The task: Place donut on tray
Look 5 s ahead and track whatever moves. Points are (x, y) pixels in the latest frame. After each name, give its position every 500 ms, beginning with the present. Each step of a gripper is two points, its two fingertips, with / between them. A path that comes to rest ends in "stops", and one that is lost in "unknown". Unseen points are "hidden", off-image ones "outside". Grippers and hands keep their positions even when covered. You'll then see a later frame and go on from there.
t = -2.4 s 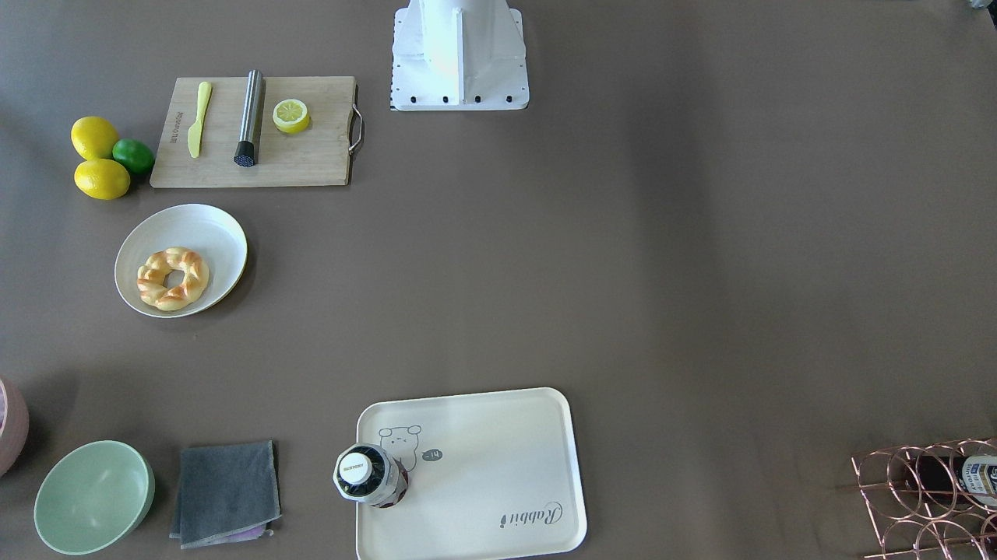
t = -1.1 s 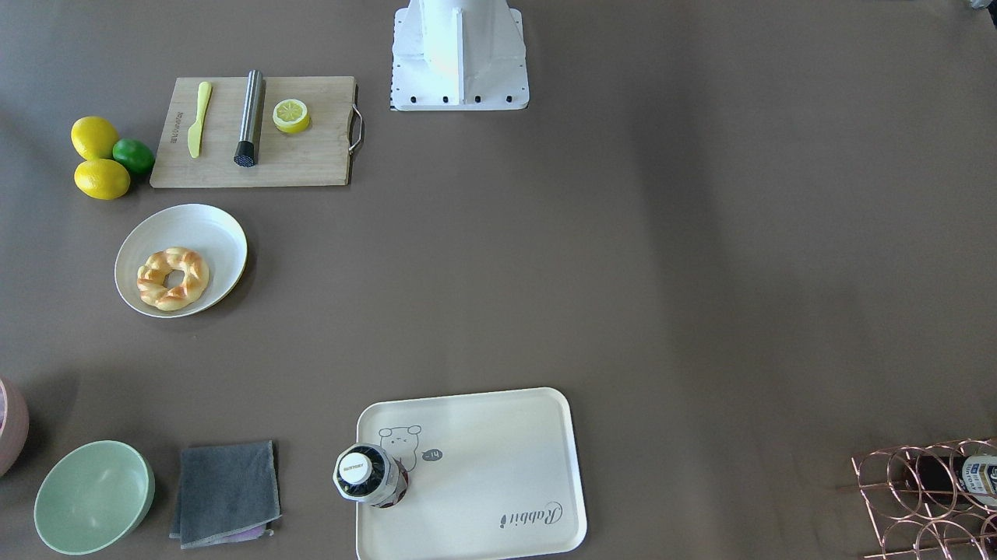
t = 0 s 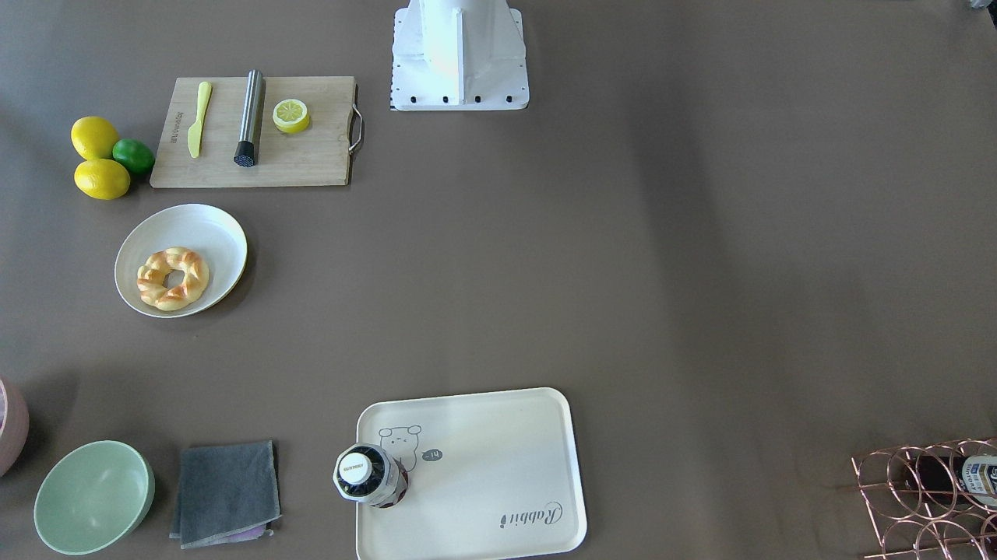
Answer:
white plate: (181, 260) (181, 260) (181, 260) (181, 260) (181, 261) (188, 262) (193, 263) (212, 261) (248, 257) (295, 251) (348, 244)
golden twisted donut: (173, 278) (173, 278) (173, 278) (172, 278) (167, 277) (181, 273) (193, 269) (213, 267) (249, 264) (294, 259) (346, 252)
robot's left gripper: outside outside outside outside outside outside outside outside outside/(984, 152) (873, 199)/(817, 193) (724, 195)/(669, 195)
robot's right gripper: outside outside (86, 253)/(34, 257) (125, 262)/(79, 264) (146, 265)/(108, 268) (140, 265)/(131, 266) (136, 265)/(134, 265) (148, 262)/(146, 262) (178, 261)/(177, 261) (227, 251)/(226, 251) (289, 243)/(287, 243)

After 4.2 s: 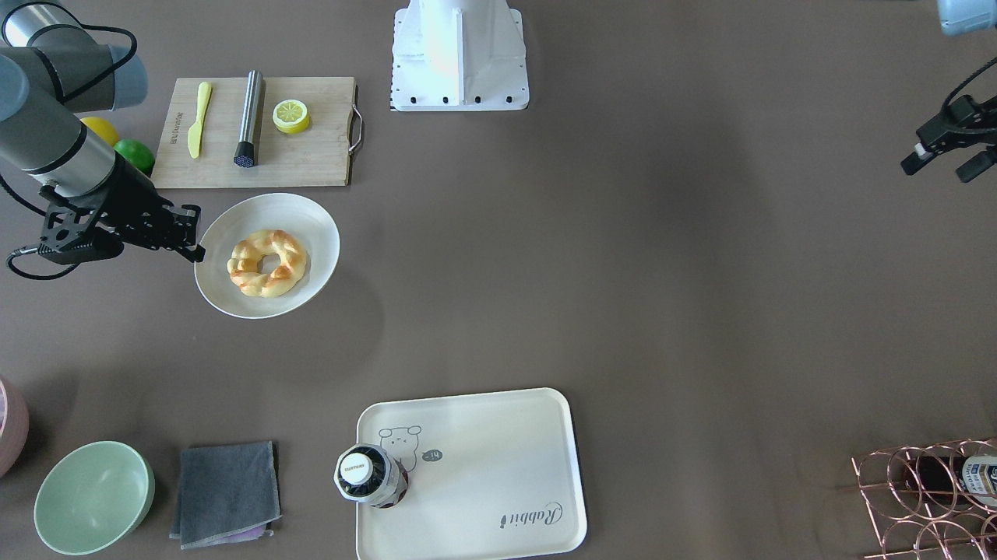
white plate: (266, 255) (319, 248) (373, 240) (412, 216) (449, 189) (459, 181) (469, 172) (477, 174) (484, 195) (496, 255) (507, 314)
golden twisted donut: (266, 263) (318, 256) (370, 248) (409, 224) (446, 197) (455, 188) (465, 180) (472, 185) (478, 216) (491, 277) (504, 338)
robot's left gripper: (971, 185)/(914, 178) (800, 199)/(745, 196) (666, 186)/(612, 187) (611, 179)/(558, 179) (592, 184)/(543, 184) (572, 179)/(528, 179) (549, 179)/(540, 179) (546, 178)/(543, 178) (552, 193)/(550, 193) (571, 264)/(569, 264) (571, 361)/(569, 362)
robot's right gripper: (195, 258)/(194, 258) (260, 247)/(259, 247) (311, 237)/(309, 238) (351, 212)/(349, 212) (383, 182)/(382, 182) (401, 164)/(399, 164) (404, 161)/(403, 161) (408, 158)/(407, 159) (395, 168)/(370, 167) (317, 185)/(256, 183) (185, 209)/(118, 212)

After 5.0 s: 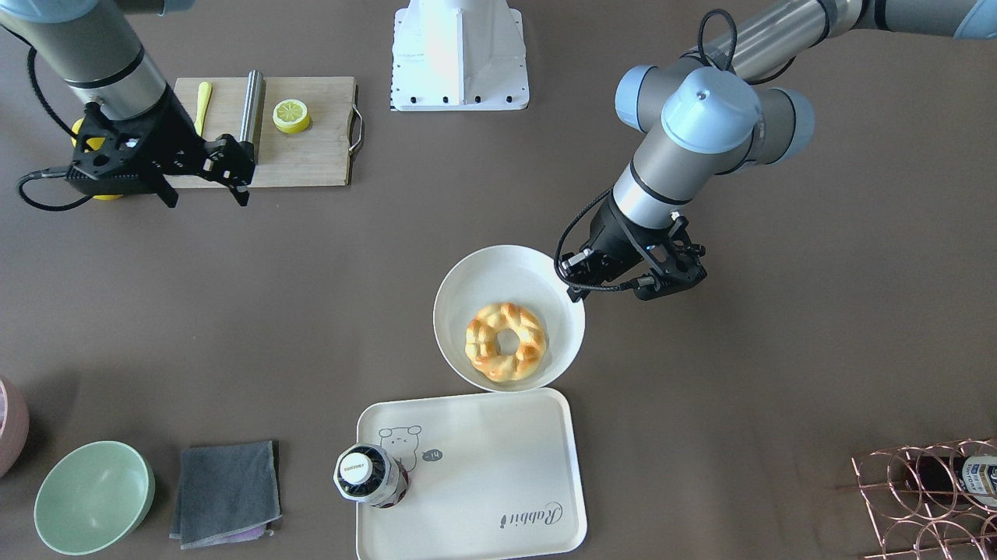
white plate: (508, 317) (511, 412) (510, 468) (505, 467) (500, 466) stops
golden twisted donut: (505, 341) (509, 436) (509, 491) (503, 489) (498, 488) stops
robot's left gripper: (570, 366)/(568, 366) (573, 430)/(571, 430) (571, 451)/(569, 452) (560, 446)/(558, 447) (573, 440)/(546, 449) (662, 390)/(620, 397) (903, 333)/(838, 320) outside outside outside outside
robot's right gripper: (178, 210)/(110, 214) (55, 242)/outside outside outside outside outside outside outside outside outside outside

